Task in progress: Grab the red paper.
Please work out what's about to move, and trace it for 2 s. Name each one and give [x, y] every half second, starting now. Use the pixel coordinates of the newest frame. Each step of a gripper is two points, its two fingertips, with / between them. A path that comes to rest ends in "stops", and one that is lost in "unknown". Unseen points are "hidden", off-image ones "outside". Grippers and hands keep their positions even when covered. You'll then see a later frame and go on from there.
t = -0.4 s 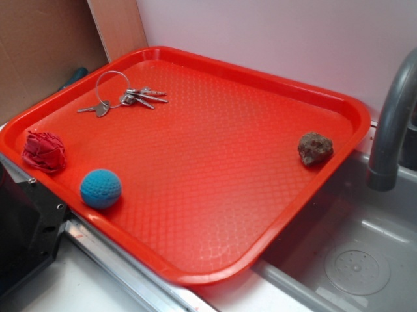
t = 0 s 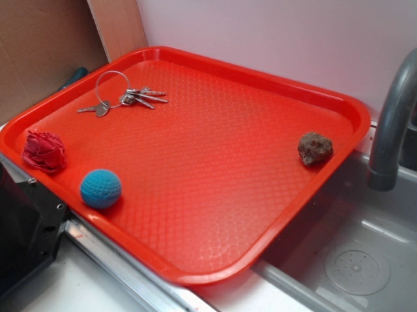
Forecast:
crumpled red paper: [44, 152] [44, 152] [44, 152] [42, 152] [29, 147]
robot's right gripper: outside [3, 66]/[36, 77] [38, 114]/[69, 129] [60, 152]/[88, 171] [18, 160]/[42, 178]

